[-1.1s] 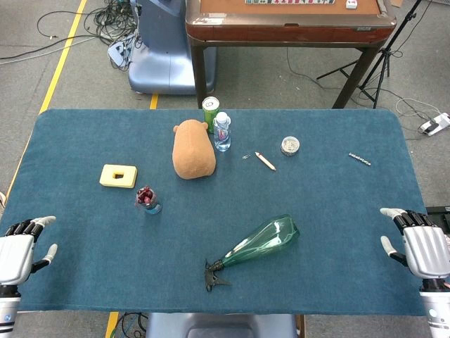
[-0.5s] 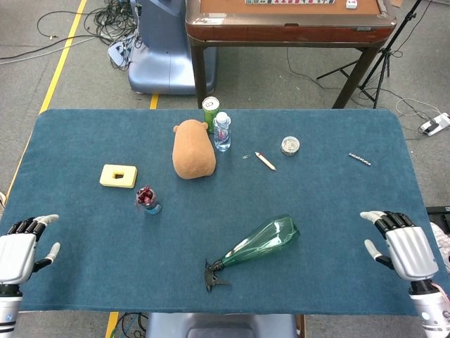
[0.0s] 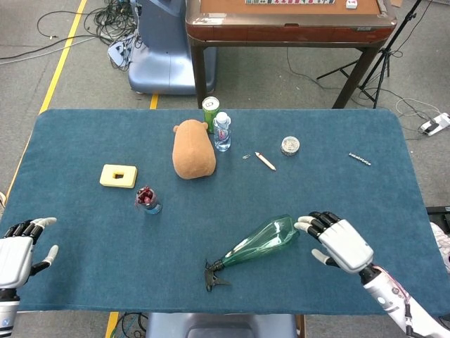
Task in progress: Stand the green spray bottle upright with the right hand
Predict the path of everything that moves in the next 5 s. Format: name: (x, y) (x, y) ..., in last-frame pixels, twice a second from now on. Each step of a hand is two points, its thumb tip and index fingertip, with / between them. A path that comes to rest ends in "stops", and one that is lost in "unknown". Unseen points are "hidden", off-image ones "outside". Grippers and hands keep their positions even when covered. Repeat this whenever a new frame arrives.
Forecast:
green spray bottle: (257, 246) (257, 246) (257, 246) (257, 245) (257, 240) (263, 218) (274, 211) (284, 205) (287, 207) (289, 213) (292, 218)
left robot hand: (56, 247)/(56, 220) (54, 247)/(54, 222) (51, 249)/(51, 224) (49, 250)/(49, 227) (49, 251)/(49, 230) (51, 251)/(51, 229) (56, 250)/(57, 228) (57, 251)/(58, 230) stops
right robot hand: (314, 251)/(295, 225) (272, 257)/(246, 237) (241, 262)/(221, 250) (236, 261)/(219, 254) (238, 258)/(223, 250) (251, 235)/(233, 217) (265, 218)/(258, 193) (283, 208)/(283, 181) (288, 212)/(292, 184) (290, 220)/(292, 189) (295, 229)/(293, 192)

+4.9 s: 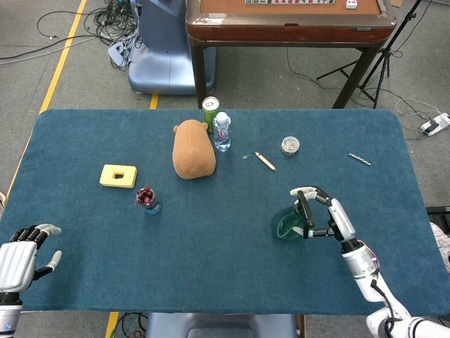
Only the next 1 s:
right robot hand: (293, 228)/(290, 192) (304, 231)/(302, 189) (328, 224)/(326, 194)

